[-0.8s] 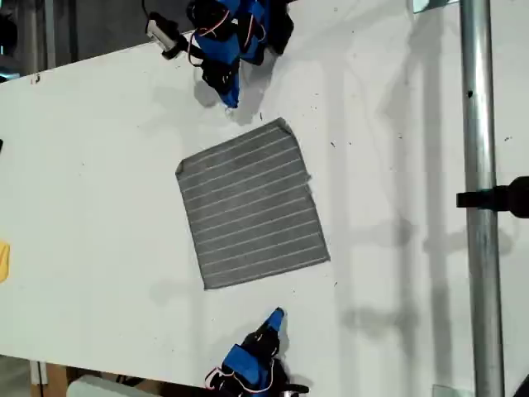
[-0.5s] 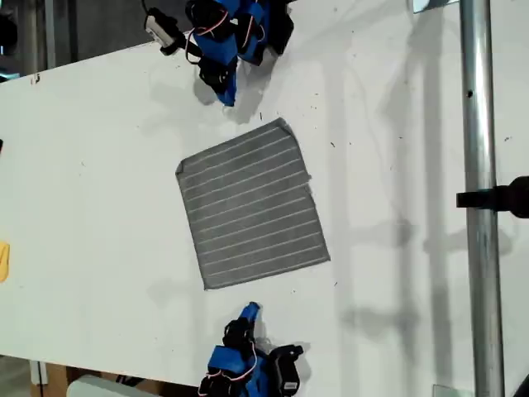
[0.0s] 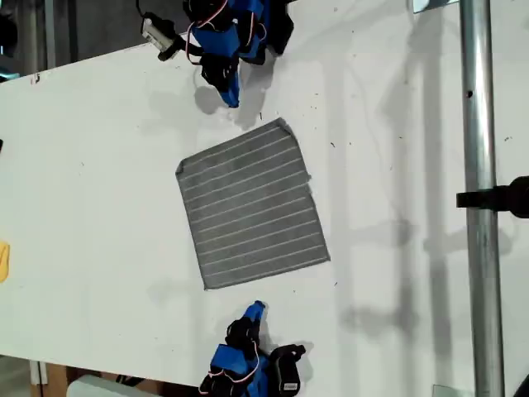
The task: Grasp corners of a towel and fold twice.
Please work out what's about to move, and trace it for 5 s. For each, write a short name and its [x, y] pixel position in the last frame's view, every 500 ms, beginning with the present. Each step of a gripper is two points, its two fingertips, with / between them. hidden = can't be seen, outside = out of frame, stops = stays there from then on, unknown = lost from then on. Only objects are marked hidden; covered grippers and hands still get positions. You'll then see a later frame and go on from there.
robot's left gripper: [258, 301]/[258, 301] [266, 288]/[266, 288] [283, 267]/[283, 267] [284, 269]/[284, 269] [284, 270]/[284, 270] [290, 269]/[288, 275] [307, 253]/[299, 268] [323, 248]/[318, 260] [323, 244]/[322, 245] [337, 262]/[337, 263] [301, 266]/[301, 266]
robot's right gripper: [235, 99]/[235, 99] [242, 96]/[241, 97] [250, 107]/[251, 123] [260, 112]/[262, 133] [272, 123]/[275, 140] [274, 126]/[274, 127] [274, 126]/[274, 127] [274, 126]/[274, 127] [275, 126]/[275, 127] [299, 122]/[300, 122] [263, 131]/[263, 132]

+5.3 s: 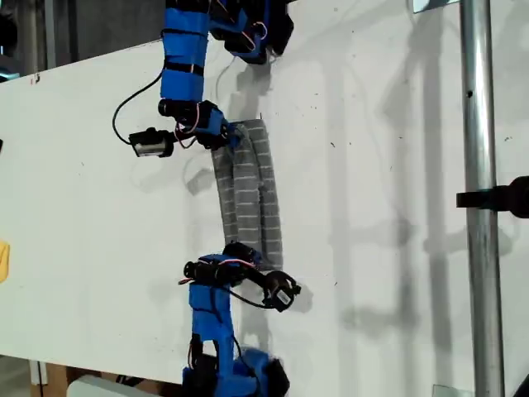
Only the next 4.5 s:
gray striped towel: [249, 197] [237, 197] [240, 197] [241, 197] [241, 197] [241, 197] [240, 197] [242, 197] [252, 191] [262, 184]
robot's left gripper: [259, 255]/[258, 255] [235, 255]/[235, 255] [243, 255]/[243, 255] [262, 251]/[259, 257] [259, 281]/[253, 297] [275, 311]/[275, 312] [277, 307]/[277, 307] stops
robot's right gripper: [231, 130]/[232, 130] [194, 144]/[195, 144] [218, 138]/[218, 139] [228, 135]/[228, 136] [222, 100]/[226, 128] [234, 82]/[226, 115] [239, 101]/[232, 134] [234, 131]/[230, 146] [239, 97]/[239, 98] [251, 156]/[250, 158]

